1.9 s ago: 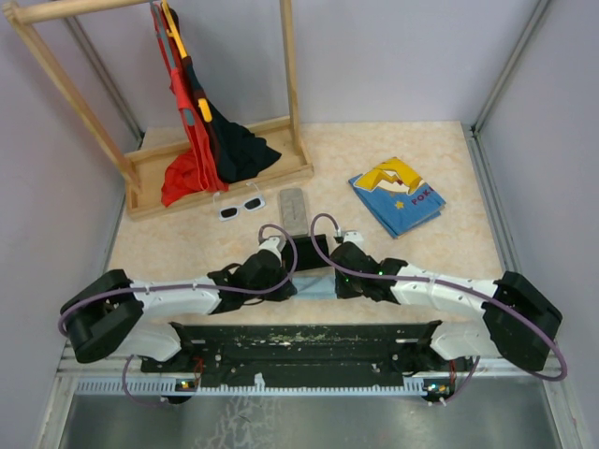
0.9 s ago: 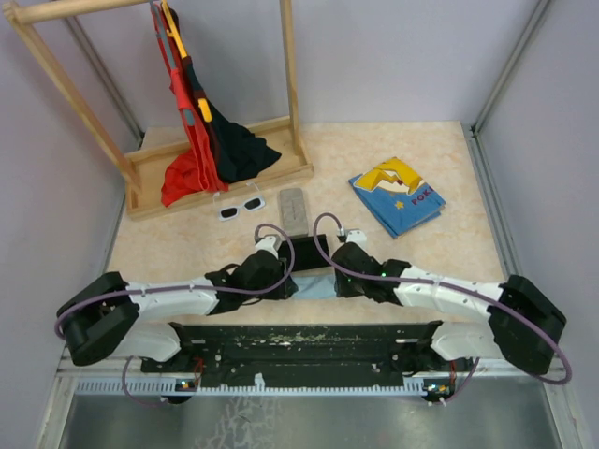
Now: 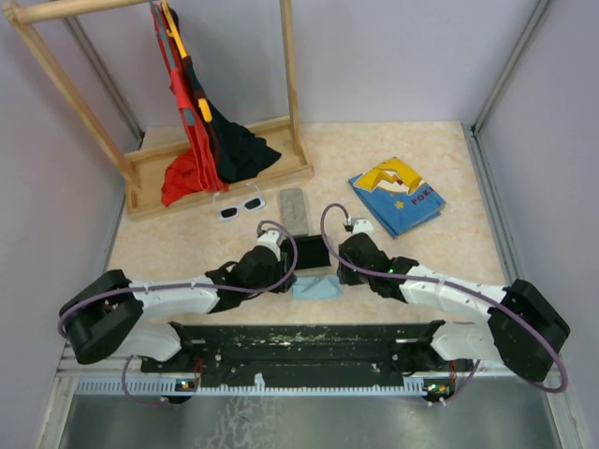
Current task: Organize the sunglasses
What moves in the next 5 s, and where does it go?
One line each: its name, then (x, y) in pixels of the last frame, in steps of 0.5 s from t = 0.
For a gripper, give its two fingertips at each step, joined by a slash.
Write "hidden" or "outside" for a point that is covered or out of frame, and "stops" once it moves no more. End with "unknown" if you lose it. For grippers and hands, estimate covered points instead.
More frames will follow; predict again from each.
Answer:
light blue cleaning cloth: (316, 287) (316, 287) (316, 287) (316, 287) (316, 287) (316, 287) (316, 287) (316, 287) (314, 286) (312, 285) (305, 270)
robot's left gripper: (288, 276)/(295, 277) (290, 276)/(301, 278) (293, 277)/(304, 281) (298, 280)/(300, 281) (298, 281)/(298, 281) (298, 282)/(298, 282) (298, 282)/(298, 282) (298, 282)/(298, 282) (294, 288)/(294, 288) (290, 284)/(290, 284) (287, 263)/(287, 263)
robot's right gripper: (339, 272)/(345, 271) (338, 272)/(345, 271) (338, 272)/(345, 271) (339, 273)/(346, 272) (338, 276)/(348, 275) (333, 273)/(343, 273) (329, 274)/(340, 275) (333, 275)/(335, 275) (335, 277)/(335, 277) (331, 273)/(331, 273) (322, 255)/(322, 255)

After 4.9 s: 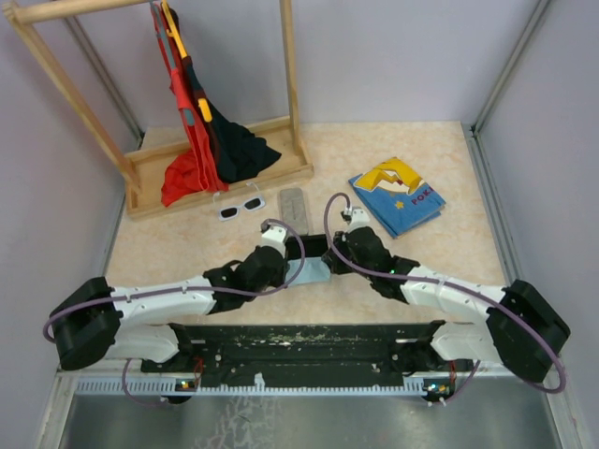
light blue cleaning cloth: (306, 271) (302, 262) (301, 257) (301, 254) (301, 254) (301, 254) (302, 252) (302, 249) stops
robot's left gripper: (288, 266)/(288, 266) (279, 251)/(279, 251) (280, 253)/(280, 253) (279, 250)/(279, 250) (279, 248)/(279, 248) (280, 247)/(280, 247) (280, 247)/(280, 247) (278, 245)/(282, 246) (271, 242)/(281, 244) (250, 245)/(264, 246) (209, 231)/(227, 228)
robot's right gripper: (323, 256)/(324, 256) (316, 246)/(316, 246) (319, 246)/(319, 246) (316, 240)/(317, 240) (318, 242)/(318, 242) (319, 241)/(319, 241) (319, 241)/(319, 241) (317, 239)/(321, 239) (320, 237)/(329, 236) (333, 241)/(345, 239) (347, 252)/(359, 250)

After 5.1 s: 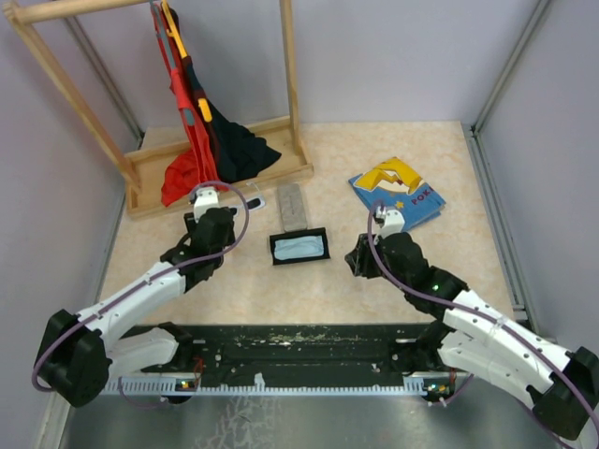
white sunglasses: (240, 205) (240, 205) (240, 205) (240, 205) (240, 205) (240, 205) (239, 204) (239, 203) (268, 231) (289, 261) (292, 271)
red tank top: (190, 140) (190, 140) (190, 140) (190, 140) (190, 140) (190, 140) (190, 140) (190, 137) (197, 138) (205, 145) (209, 151)
dark navy tank top: (227, 133) (227, 133) (227, 133) (227, 133) (227, 133) (227, 133) (227, 133) (227, 133) (228, 128) (228, 121) (226, 115)
robot's left gripper: (205, 230)/(225, 227) (204, 235)/(225, 231) (208, 238)/(229, 234) (201, 226)/(225, 223) (202, 211)/(220, 209) (205, 197)/(218, 195) (211, 192)/(212, 191) (208, 191)/(208, 191) (251, 217)/(251, 217) (277, 231)/(277, 231) (282, 244)/(282, 244)
robot's right gripper: (347, 256)/(359, 254) (348, 258)/(360, 254) (352, 257)/(364, 253) (347, 256)/(359, 251) (345, 252)/(356, 247) (345, 252)/(356, 247) (345, 252)/(357, 247) (347, 251)/(359, 246) (364, 242)/(377, 237) (353, 242)/(366, 234) (328, 258)/(340, 252)

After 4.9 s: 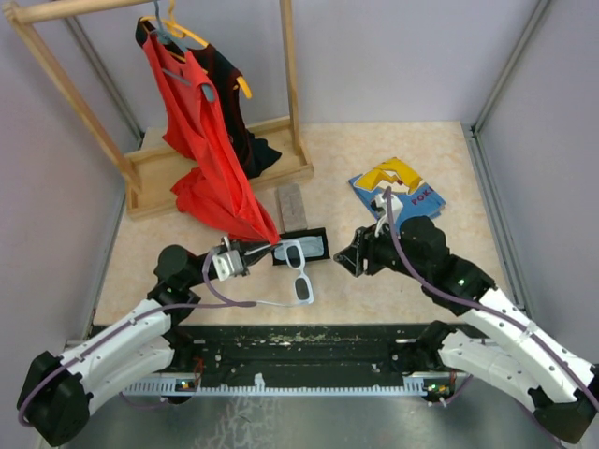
white sunglasses: (292, 273) (290, 266) (289, 264) (289, 264) (289, 263) (293, 260) (317, 250) (333, 255) (339, 257) (342, 260) (349, 246)
red tank top: (209, 152) (209, 150) (209, 150) (209, 150) (209, 150) (209, 150) (209, 153) (207, 151) (208, 156) (201, 166) (202, 172)
dark navy tank top: (226, 114) (227, 118) (227, 119) (227, 119) (227, 119) (228, 119) (228, 121) (228, 121) (229, 121) (226, 128) (226, 129)
robot's left gripper: (282, 243)/(282, 243) (277, 238)/(277, 238) (274, 235)/(274, 235) (273, 235)/(273, 235) (273, 235)/(273, 235) (269, 228)/(273, 236) (236, 208)/(259, 224) (254, 211)/(276, 215) (240, 222)/(261, 216) (177, 220)/(199, 204) (181, 223)/(199, 206)
robot's right gripper: (335, 255)/(347, 248) (310, 262)/(320, 255) (299, 260)/(306, 254) (296, 262)/(302, 257) (294, 260)/(298, 257) (296, 257)/(296, 256) (325, 246)/(326, 246) (344, 252)/(344, 252) (349, 253)/(350, 253) (351, 256)/(351, 256) (361, 244)/(362, 244)

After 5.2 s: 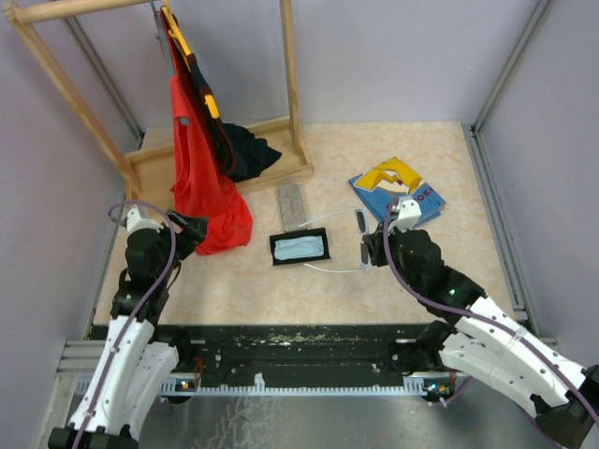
white sunglasses: (353, 239) (341, 247) (331, 257) (338, 249) (339, 248) (343, 247) (350, 236) (359, 219) (357, 224) (348, 235) (355, 239)
robot's left gripper: (189, 234)/(207, 219) (237, 237)/(261, 231) (268, 218)/(295, 218) (284, 220)/(312, 224) (301, 227)/(330, 234) (304, 230)/(332, 238) (276, 222)/(293, 228) (310, 261)/(310, 261) (324, 237)/(324, 237) (332, 236)/(332, 236) (327, 232)/(335, 238)
robot's right gripper: (366, 235)/(366, 235) (352, 237)/(353, 236) (344, 244)/(345, 244) (351, 239)/(351, 239) (348, 239)/(349, 238) (346, 242)/(346, 242) (371, 236)/(372, 236) (373, 211)/(373, 211) (364, 220)/(364, 220) (348, 231)/(349, 231) (355, 234)/(355, 234)

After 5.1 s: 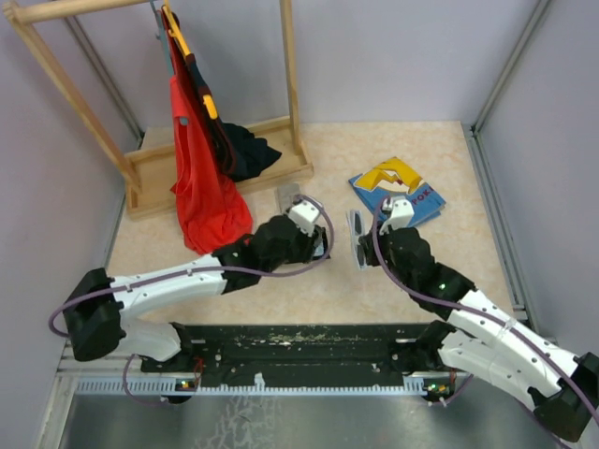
light blue cleaning cloth: (299, 247) (299, 247) (299, 247) (302, 251) (305, 257) (309, 263) (323, 270) stops
open black glasses case: (299, 246) (299, 246) (299, 246) (302, 251) (305, 256) (310, 262) (324, 269) stops
white sunglasses: (358, 239) (360, 245) (363, 250) (362, 256) (360, 261) (358, 265) (356, 267) (351, 272) (345, 268) (336, 265) (331, 263)
robot's left gripper: (308, 229)/(321, 238) (258, 218)/(267, 219) (273, 219)/(273, 219) (279, 229)/(279, 229) (284, 241)/(284, 241) (291, 261)/(291, 261) (305, 279)/(305, 279) (307, 281)/(307, 281) (303, 279)/(303, 279) (301, 273)/(301, 273) (302, 271)/(302, 271)
robot's right gripper: (361, 237)/(362, 237) (368, 248)/(368, 248) (367, 250)/(368, 250) (366, 251)/(367, 251) (366, 255)/(367, 255) (362, 263)/(362, 263) (359, 265)/(360, 265) (357, 270)/(357, 270) (350, 266)/(350, 266) (340, 262)/(340, 262) (334, 261)/(335, 261)

